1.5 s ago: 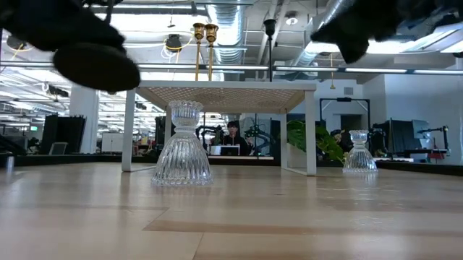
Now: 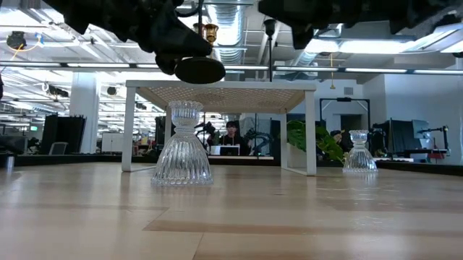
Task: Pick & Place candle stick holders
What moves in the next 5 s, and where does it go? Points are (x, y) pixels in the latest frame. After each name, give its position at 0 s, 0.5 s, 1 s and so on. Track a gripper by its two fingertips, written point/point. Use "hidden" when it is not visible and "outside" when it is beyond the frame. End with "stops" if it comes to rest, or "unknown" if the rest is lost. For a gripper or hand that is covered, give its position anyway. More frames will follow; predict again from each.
black metal candlestick holder: (200, 38) (199, 38) (199, 39) (199, 39) (199, 40) (200, 40) (209, 39) (238, 29) (255, 30) (269, 37) (270, 48)
robot's left gripper: (207, 46)/(207, 45) (206, 46)/(205, 45) (206, 46)/(205, 46) (206, 46)/(206, 45) (208, 47)/(208, 46) (208, 47)/(208, 46) (207, 44)/(206, 41) (172, 18)/(170, 15) outside outside outside
robot's right gripper: (260, 7)/(260, 7) (229, 8)/(229, 15) outside/(221, 15) outside/(212, 16) (192, 5)/(194, 19) (193, 10)/(193, 13) (203, 15)/(203, 15) (229, 5)/(229, 5) outside (264, 28)/(264, 28) (263, 46)/(263, 46)

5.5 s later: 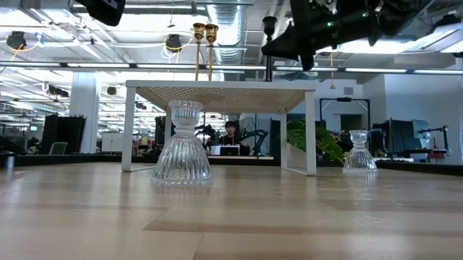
robot's right gripper: (262, 53)/(262, 53) (260, 49)/(262, 54) (284, 31)/(284, 42) (295, 55)/(295, 55) (274, 84)/(274, 84) (266, 80)/(266, 80) (271, 86)/(271, 86) (274, 86)/(274, 86) (272, 87)/(272, 87) (267, 84)/(267, 84) (262, 83)/(262, 83)

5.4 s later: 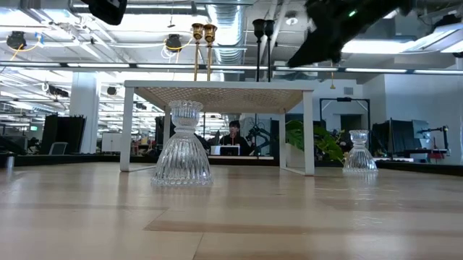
ribbed clear glass candle holder: (360, 153) (360, 153) (360, 153) (360, 153) (360, 153) (342, 152) stops
robot's right gripper: (287, 68)/(287, 68) (337, 86)/(337, 86) (364, 135)/(364, 135) (368, 153)/(371, 154) (349, 146)/(366, 148) (342, 137)/(349, 139) (339, 148)/(342, 150) (342, 152)/(348, 155) (330, 140)/(344, 145) (327, 135)/(342, 141) (327, 136)/(343, 141)

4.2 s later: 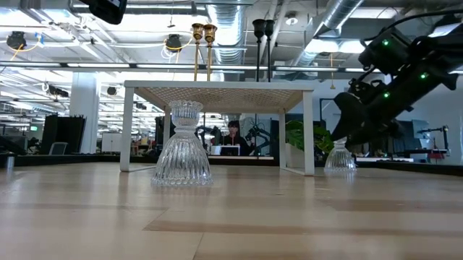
ribbed clear glass candle holder: (339, 153) (339, 153) (339, 153) (339, 153) (335, 151) (345, 146) (347, 122) (311, 90) (275, 58) (254, 63) (250, 66)
robot's right gripper: (330, 141)/(346, 145) (327, 135)/(342, 140) (325, 133)/(341, 139) (319, 146)/(334, 150) (319, 148)/(325, 150) (329, 146)/(334, 149) (334, 115)/(339, 120) (315, 46)/(319, 51) (261, 43)/(266, 47) (236, 54)/(241, 60) (233, 62)/(238, 67)

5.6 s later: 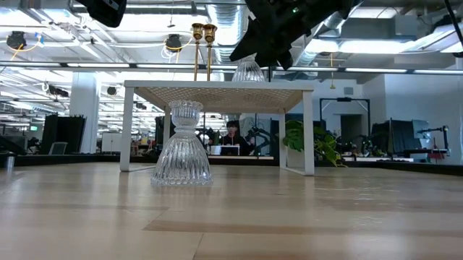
robot's left gripper: outside outside outside outside outside outside (115, 61)/(114, 61) (117, 78)/(117, 78) (117, 77)/(117, 77) (104, 99)/(104, 99) (122, 115)/(121, 115)
robot's right gripper: (232, 59)/(240, 69) (232, 58)/(241, 68) (236, 49)/(244, 59) (241, 35)/(249, 47) outside/(260, 15) (302, 13)/(301, 16) (334, 42)/(334, 42) (352, 45)/(352, 45) (356, 44)/(356, 44) (339, 60)/(339, 60) (335, 72)/(335, 72)

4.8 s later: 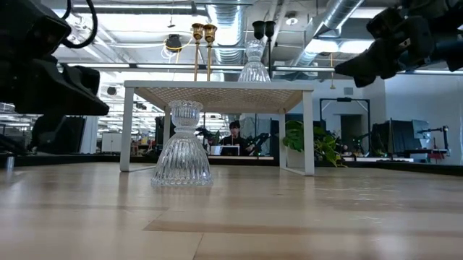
ribbed clear glass candle holder: (183, 146) (183, 146) (183, 146) (183, 146) (189, 146) (195, 146) stops
robot's left gripper: (105, 106)/(104, 106) (138, 124)/(138, 124) (144, 124)/(142, 124) (146, 130)/(132, 122) (183, 167)/(167, 166) (205, 128)/(191, 117) (211, 118)/(195, 101) (212, 118)/(200, 103) (212, 129)/(203, 116) (223, 138)/(218, 128) (223, 134)/(220, 129)

